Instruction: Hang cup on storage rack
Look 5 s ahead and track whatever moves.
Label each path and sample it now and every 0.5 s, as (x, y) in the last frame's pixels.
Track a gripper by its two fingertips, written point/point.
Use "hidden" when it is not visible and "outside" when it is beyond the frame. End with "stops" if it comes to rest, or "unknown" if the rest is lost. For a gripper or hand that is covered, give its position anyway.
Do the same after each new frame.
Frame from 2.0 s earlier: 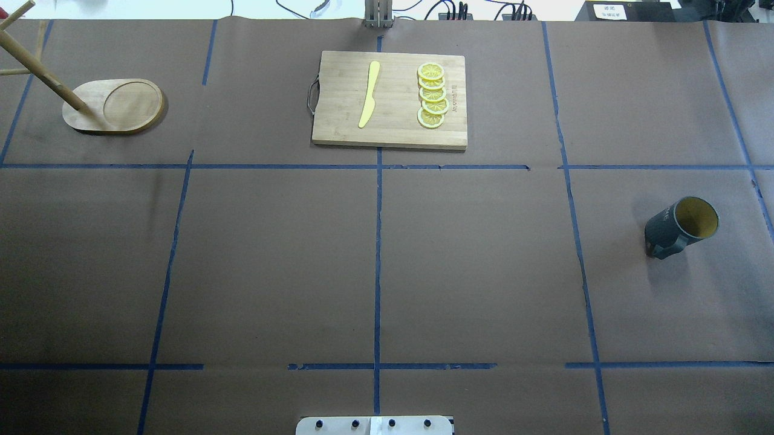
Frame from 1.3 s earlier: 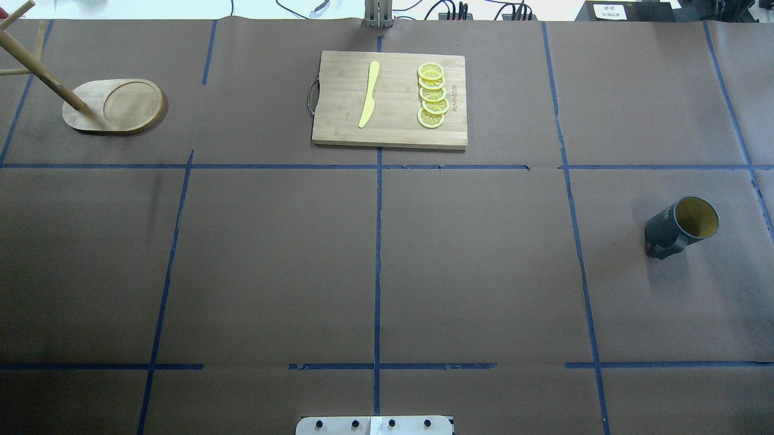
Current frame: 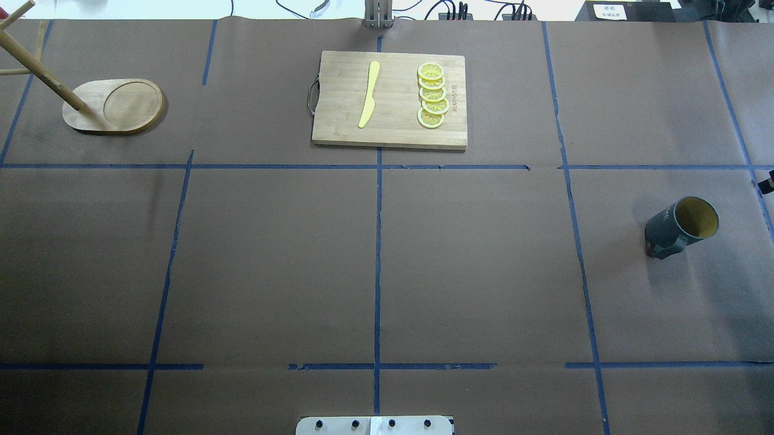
dark teal mug: (680, 227) (680, 227) (680, 227) (680, 227) (651, 220) (565, 180) (442, 170) (385, 185) (375, 191) (371, 197) (368, 201)
robot's right gripper: (768, 188)/outside (708, 193)/(748, 191) (696, 208)/(736, 206) (694, 216)/(721, 214) (676, 214)/(678, 214) (587, 172)/(589, 172) (470, 169)/(472, 169) (407, 181)/(409, 181) (397, 196)/(400, 196) (385, 194)/(398, 196) (382, 168)/(426, 179)

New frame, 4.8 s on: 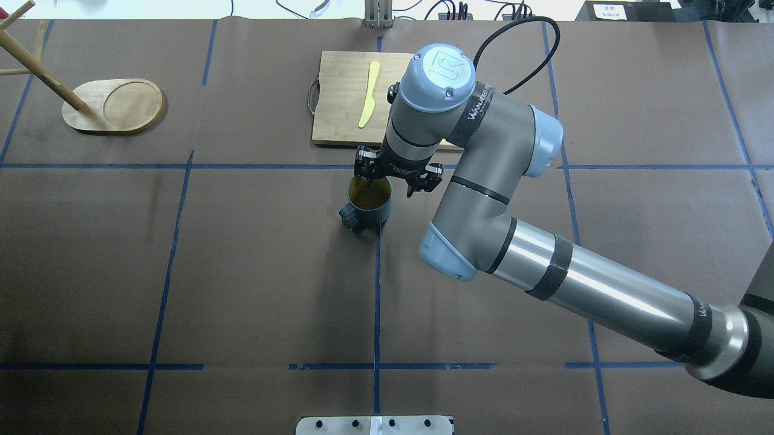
dark teal mug: (368, 201) (368, 201) (368, 201) (368, 201) (368, 201) (368, 201) (368, 201) (369, 201) (369, 201) (370, 199) (354, 165)
robot's left gripper: outside outside (81, 161)/(101, 192) (223, 178)/(244, 212) (300, 196)/(323, 232) (324, 203)/(349, 238) (329, 204)/(354, 236) (332, 202)/(357, 232) (340, 210)/(360, 235) (354, 221)/(360, 228) (350, 191)/(357, 197)
robot's right gripper: (374, 184)/(408, 191) (454, 141)/(503, 157) (565, 135)/(614, 144) (639, 140)/(687, 146) (671, 142)/(719, 144) stops

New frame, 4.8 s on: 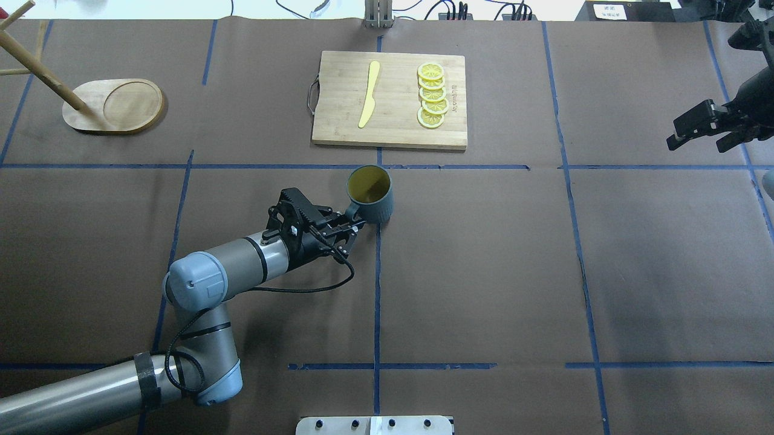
dark teal mug: (369, 196) (322, 112) (271, 70) hidden hidden hidden hidden (30, 5) (31, 10) (30, 15) (31, 18)
robot's left gripper: (355, 211)/(361, 218) (314, 143)/(321, 146) (243, 67)/(246, 62) outside outside outside outside outside (12, 9)/outside (20, 15)/outside (36, 11)/outside

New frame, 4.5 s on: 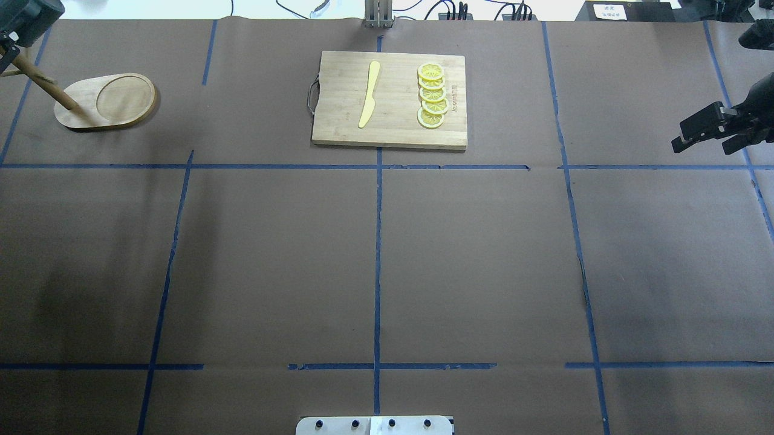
robot's left gripper: (21, 17)/outside (38, 8)/outside (69, 36)/outside (37, 82)/(52, 66) outside/(24, 97) outside outside outside outside outside outside
robot's right gripper: (676, 148)/(724, 149) (678, 149)/(726, 150) (679, 151)/(728, 152) (682, 154)/(730, 155) (684, 156)/(733, 157) (696, 158)/(745, 160) (739, 161)/outside (770, 178)/outside outside outside outside

